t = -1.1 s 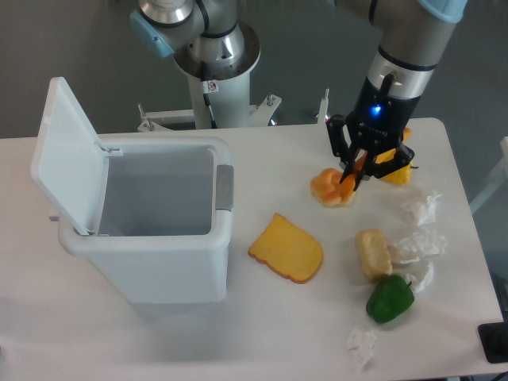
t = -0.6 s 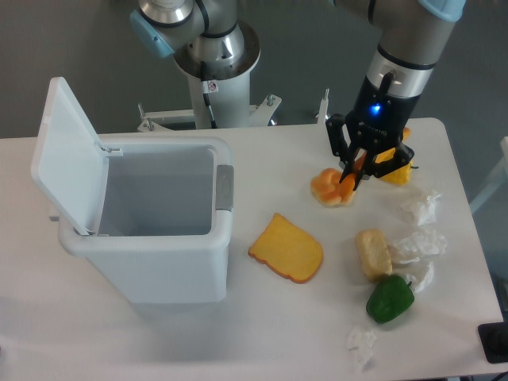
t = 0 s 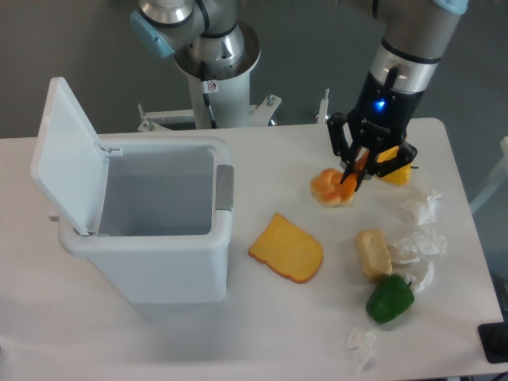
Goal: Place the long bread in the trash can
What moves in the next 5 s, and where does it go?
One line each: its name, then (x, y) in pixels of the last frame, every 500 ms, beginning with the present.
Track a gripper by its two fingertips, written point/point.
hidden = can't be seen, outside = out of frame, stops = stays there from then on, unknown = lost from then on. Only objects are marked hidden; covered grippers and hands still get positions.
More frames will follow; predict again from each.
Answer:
long orange bread loaf: (375, 161) (368, 164) (360, 176) (342, 171) (301, 138) (258, 122) (235, 113) (213, 108) (191, 125) (177, 141) (167, 158)
gripper: (356, 188)/(342, 181) (365, 184)/(350, 177) (373, 186)/(356, 180) (364, 180)/(346, 173) (317, 123)/(297, 113) (260, 108)/(240, 96) (253, 90)/(232, 78) (218, 88)/(198, 73) (190, 109)/(170, 94) (173, 131)/(154, 116) (160, 154)/(142, 138)

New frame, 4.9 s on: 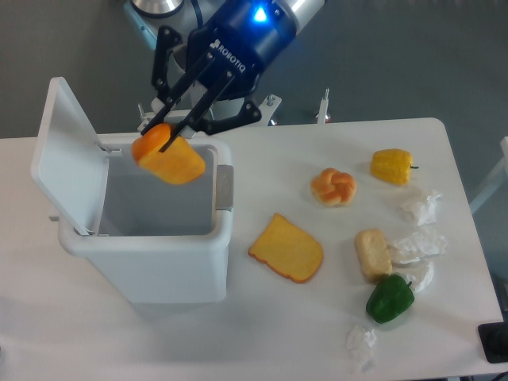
long orange bread loaf: (168, 156) (159, 168) (158, 175) (159, 179) (165, 190) (177, 210) (187, 229) (190, 239) stops
gripper: (162, 151)/(144, 135) (149, 170)/(131, 153) (152, 178)/(135, 163) (154, 186)/(137, 171) (156, 193)/(138, 177) (155, 206)/(128, 181) (159, 206)/(123, 171) (220, 204)/(169, 161) (302, 198)/(240, 166) (356, 188)/(289, 167) (389, 168)/(327, 157)

